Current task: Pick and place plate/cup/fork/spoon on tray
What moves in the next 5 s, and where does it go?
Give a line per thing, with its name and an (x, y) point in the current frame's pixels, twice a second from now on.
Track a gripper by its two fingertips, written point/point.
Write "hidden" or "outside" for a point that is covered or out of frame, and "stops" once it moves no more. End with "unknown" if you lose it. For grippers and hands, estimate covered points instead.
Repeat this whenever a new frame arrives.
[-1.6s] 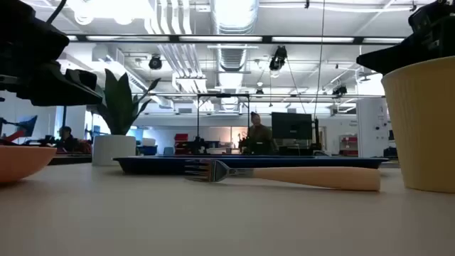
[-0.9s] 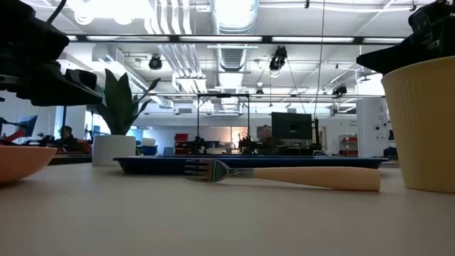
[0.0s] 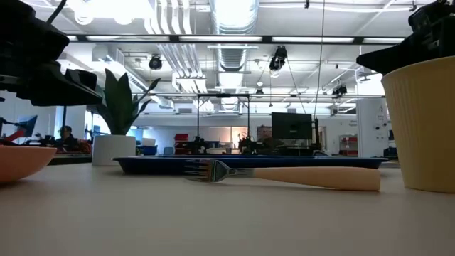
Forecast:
robot's left gripper: (98, 106)/(97, 106) (98, 106)/(97, 106) (98, 106)/(97, 106) (101, 101)/(100, 101) (101, 101)/(101, 101) (110, 42)/(109, 41) outside outside outside outside outside
robot's right gripper: (349, 62)/(348, 63) (349, 62)/(348, 63) (349, 62)/(348, 63) (349, 62)/(348, 63) (349, 54)/(348, 56) (349, 46)/(348, 48) (357, 14)/(355, 17) (358, 11)/(357, 13) (354, 21)/(353, 24) (352, 27)/(351, 29) (355, 14)/(354, 17)

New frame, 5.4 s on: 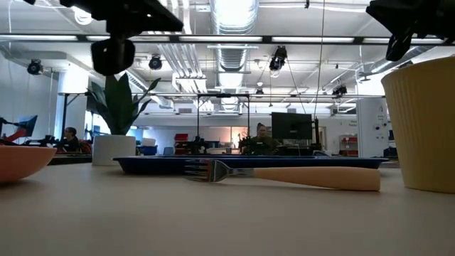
robot's left gripper: (177, 29)/(177, 29) (174, 27)/(174, 27) (138, 28)/(138, 28) outside outside outside outside outside outside outside outside
robot's right gripper: (355, 13)/(354, 15) (353, 18)/(352, 20) (352, 21)/(351, 23) (353, 17)/(352, 19) (353, 15)/(352, 17) (353, 14)/(352, 16) (353, 16)/(352, 18) (353, 16)/(352, 19) stops

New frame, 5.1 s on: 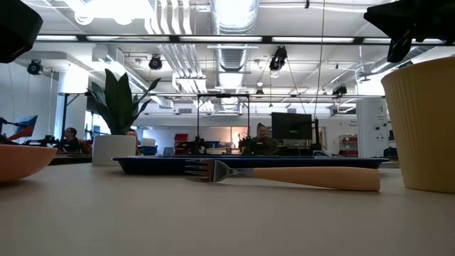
orange plate: (18, 162) (28, 130) (46, 96) (82, 69) (147, 33) (202, 43) (201, 105) (202, 129) (205, 138) (204, 142) (202, 146)
robot's left gripper: outside outside outside outside outside outside (189, 86)/(189, 86) (194, 106)/(194, 106) (193, 120)/(193, 120) (193, 123)/(193, 123) (187, 141)/(187, 141)

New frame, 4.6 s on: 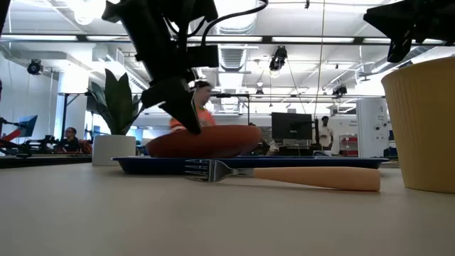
orange plate: (204, 142) (202, 147) (200, 152) stops
robot's left gripper: (195, 125)/(195, 125) (188, 141)/(188, 141) (189, 138)/(189, 141) (202, 61)/(202, 59) (165, 16)/(164, 9) (155, 13)/(153, 5) (156, 17)/(154, 9) stops
robot's right gripper: (352, 21)/(351, 23) (352, 21)/(351, 23) (352, 21)/(351, 23) (357, 10)/(355, 13) outside outside/(377, 2) outside outside outside/(424, 21) outside/(432, 58) (446, 56)/(444, 57)

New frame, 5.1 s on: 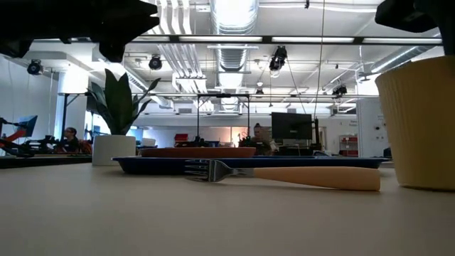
yellow ribbed cup: (426, 122) (363, 63) (339, 81) (315, 98) (291, 115) (298, 129) (299, 135) (298, 135) (300, 140) stops
robot's right gripper: (439, 54)/(438, 54) (355, 8)/(354, 8) (283, 64)/(283, 64) (278, 88)/(279, 88) (278, 93)/(278, 93) (284, 111)/(284, 111) (283, 113)/(283, 113) (282, 115)/(283, 115) (284, 121)/(284, 121) stops

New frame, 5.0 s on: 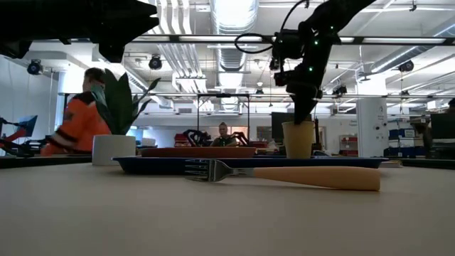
fork with wooden handle: (286, 175) (286, 175) (286, 175) (286, 175) (286, 175) (286, 175) (286, 175) (286, 175) (284, 175) (280, 157) (292, 112)
robot's right gripper: (284, 118)/(286, 118) (285, 79)/(287, 82) (296, 12)/(296, 20) outside (308, 0)/(303, 13) (341, 49)/(331, 61) (334, 109)/(324, 115) (368, 138)/(344, 146) (338, 150)/(325, 153) (331, 145)/(329, 146) (336, 76)/(334, 78)

